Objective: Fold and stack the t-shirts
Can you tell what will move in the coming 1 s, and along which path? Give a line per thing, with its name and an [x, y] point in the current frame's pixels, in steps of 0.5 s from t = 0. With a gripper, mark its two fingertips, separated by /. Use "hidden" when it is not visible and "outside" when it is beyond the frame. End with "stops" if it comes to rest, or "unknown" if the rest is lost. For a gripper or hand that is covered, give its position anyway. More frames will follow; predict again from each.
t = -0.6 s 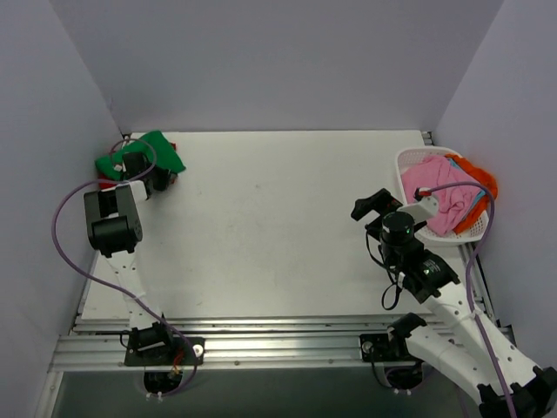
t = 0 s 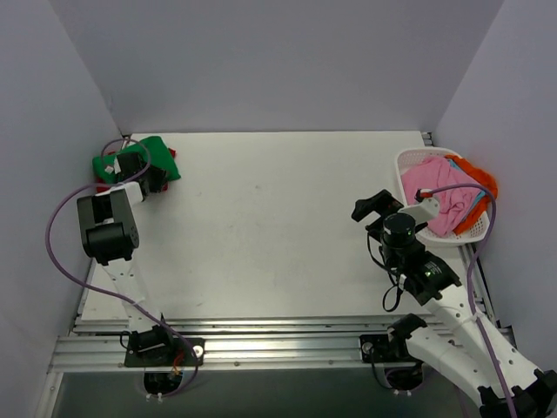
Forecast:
left gripper: [162, 174]/[159, 172] [155, 122]/[138, 124] [181, 210]/[156, 208]
right gripper: [370, 230]/[412, 233] [366, 229]/[408, 232] [350, 229]/[392, 229]

